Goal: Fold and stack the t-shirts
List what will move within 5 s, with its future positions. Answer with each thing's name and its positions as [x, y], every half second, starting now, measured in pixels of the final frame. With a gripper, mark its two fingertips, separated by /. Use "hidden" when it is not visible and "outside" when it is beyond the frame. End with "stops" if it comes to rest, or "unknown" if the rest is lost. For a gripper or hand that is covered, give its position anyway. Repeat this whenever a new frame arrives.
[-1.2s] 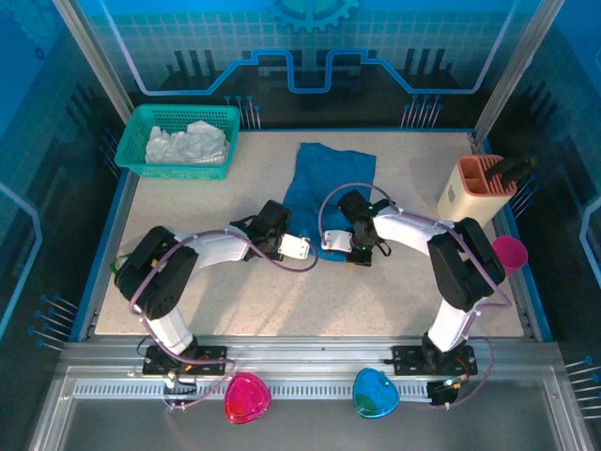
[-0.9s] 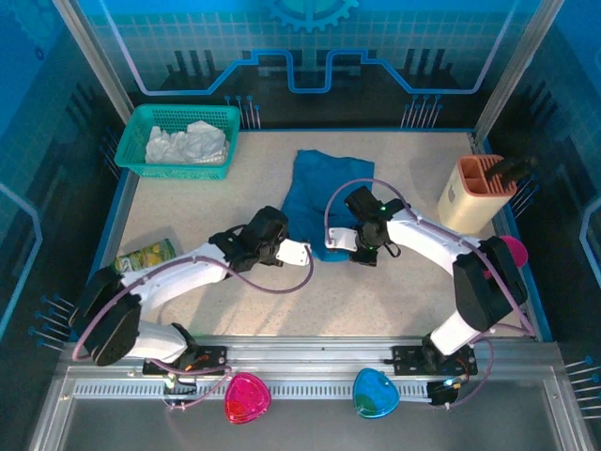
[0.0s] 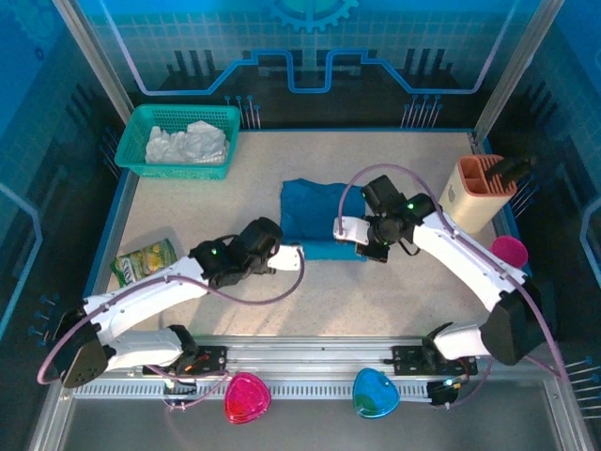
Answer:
blue t-shirt: [322, 221] [320, 218] [320, 213] [322, 208] [322, 208] [322, 208] [322, 208] [321, 206] [323, 190] [320, 164] [319, 159]
robot's left gripper: [274, 243]/[274, 243] [287, 193]/[287, 194] [290, 182]/[290, 182] [290, 165]/[293, 179] [253, 146]/[273, 166] [237, 178]/[267, 182] [256, 220]/[284, 219] [275, 218]/[290, 217] [290, 203]/[291, 203] [286, 175]/[287, 175] [281, 167]/[290, 169]
robot's right gripper: [359, 249]/[359, 248] [361, 212]/[361, 211] [360, 201]/[360, 200] [359, 192]/[369, 180] [358, 175]/[376, 172] [366, 207]/[383, 211] [354, 222]/[369, 224] [355, 221]/[362, 223] [355, 210]/[355, 210] [352, 178]/[353, 178] [350, 171]/[352, 171]

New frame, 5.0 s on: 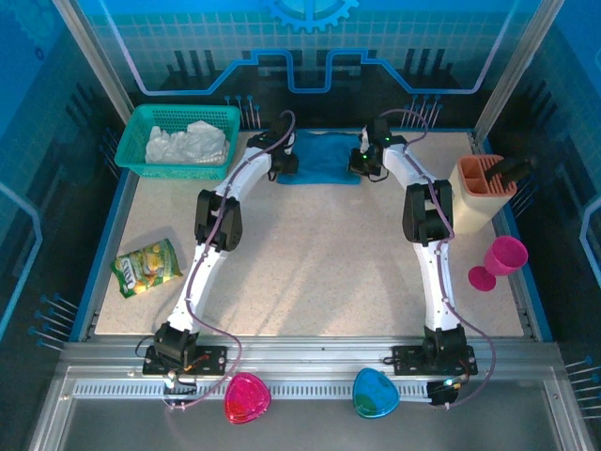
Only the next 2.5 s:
robot's left gripper: [281, 167]/[290, 169] [264, 141]/[293, 146] [222, 145]/[258, 149] [187, 218]/[221, 215] [190, 214]/[222, 211] [190, 211]/[222, 208]
robot's right gripper: [350, 171]/[352, 171] [352, 164]/[376, 169] [375, 182]/[406, 181] [388, 219]/[419, 216] [387, 214]/[418, 209] [390, 205]/[422, 202]

